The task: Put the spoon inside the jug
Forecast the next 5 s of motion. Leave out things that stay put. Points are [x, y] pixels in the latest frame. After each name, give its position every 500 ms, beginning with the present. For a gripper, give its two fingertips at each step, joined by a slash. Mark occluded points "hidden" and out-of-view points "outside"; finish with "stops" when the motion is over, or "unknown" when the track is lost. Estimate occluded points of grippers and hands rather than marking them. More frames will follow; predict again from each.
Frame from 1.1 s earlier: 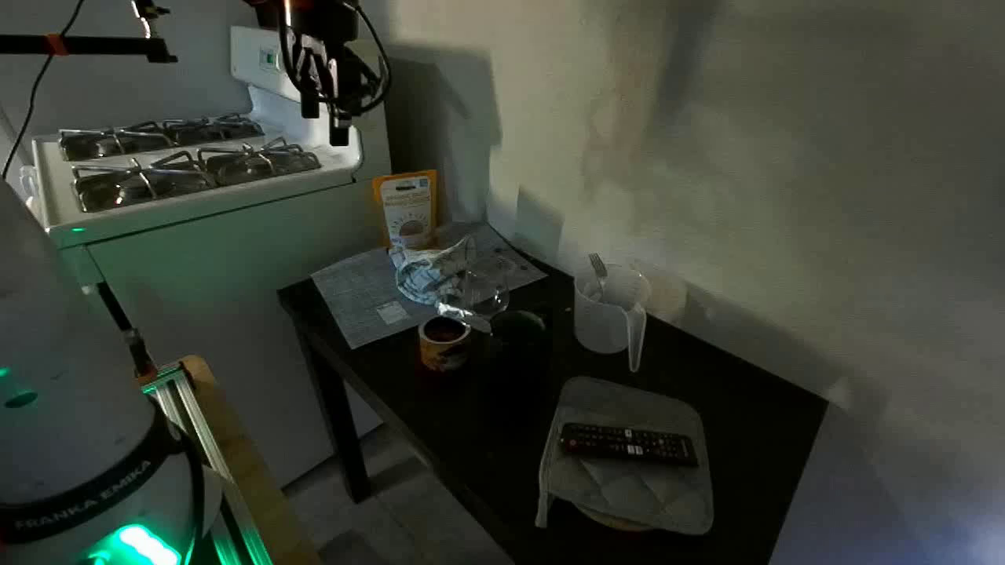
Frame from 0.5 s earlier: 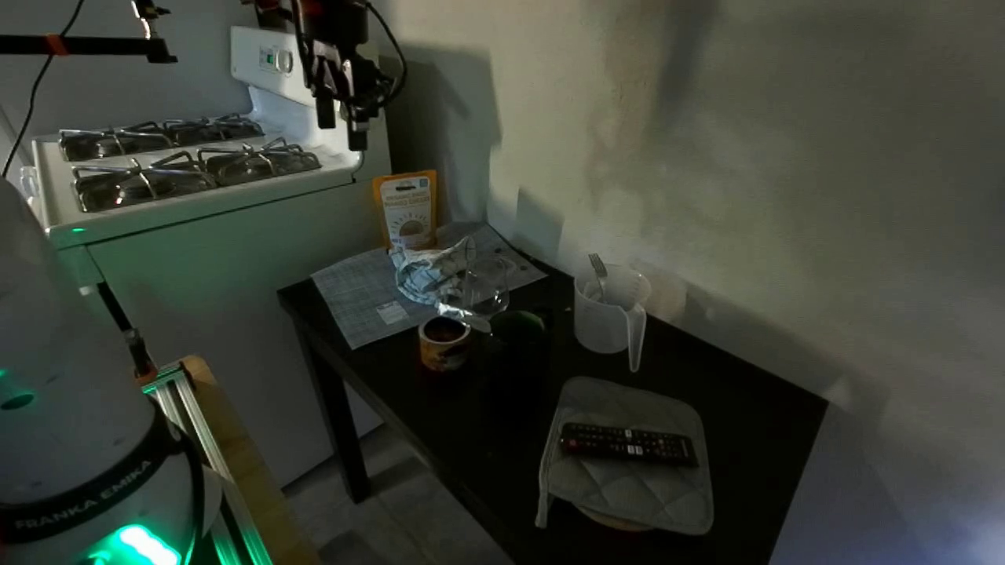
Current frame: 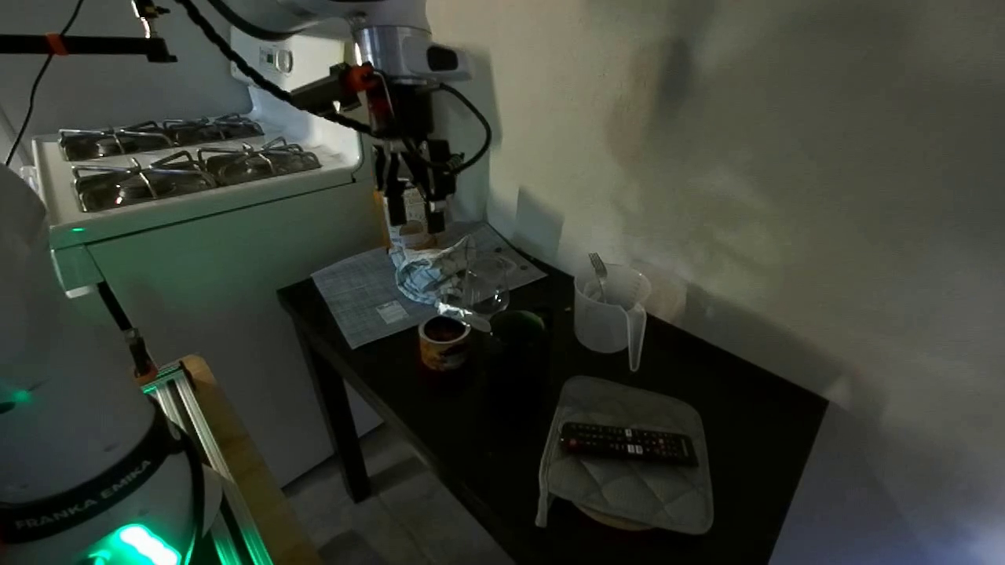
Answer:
metal spoon: [496, 336] [496, 336] [496, 336] [496, 336] [496, 336] [496, 336] [498, 336] [509, 338] [515, 328] [511, 315] [506, 301]
gripper: [437, 230]/[401, 224] [462, 275]/[429, 273] [467, 281]/[432, 290] [479, 303]/[439, 316] [491, 312]/[450, 330] [508, 313]/[466, 333] [507, 319]/[482, 332] [506, 318]/[505, 319] [516, 303]/[514, 303] [489, 281]/[487, 281] [493, 267]/[491, 268]

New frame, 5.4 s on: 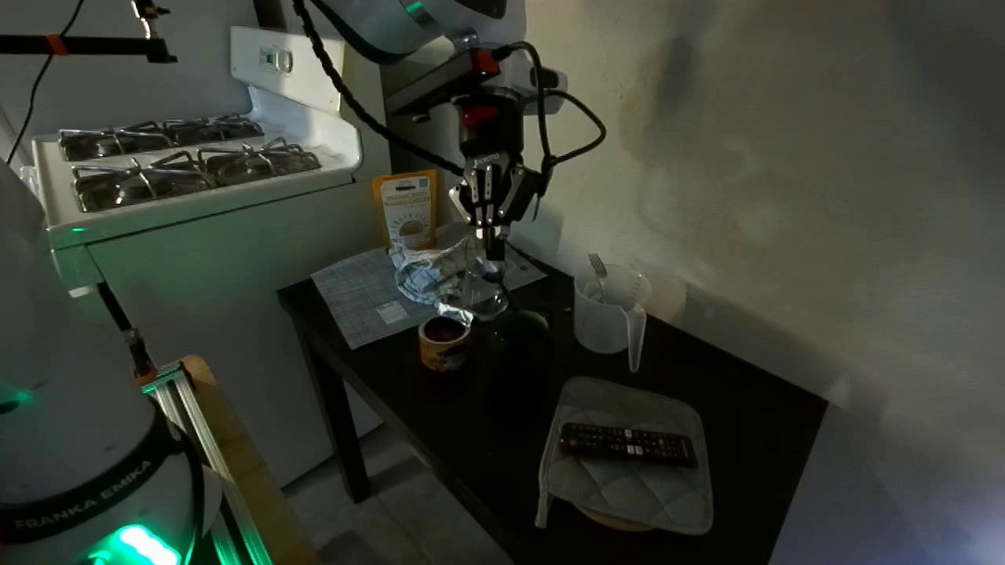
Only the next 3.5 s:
metal spoon: [502, 290] [551, 269] [599, 248] [630, 239] [624, 253] [621, 269] [626, 289] [630, 304]
gripper: [499, 260]/[497, 260] [594, 223]/[591, 224] [651, 204]/[648, 205] [648, 199]/[645, 200] [643, 198]/[641, 200] [635, 236]/[633, 237] [632, 252]/[625, 258] [643, 217]/[612, 238]

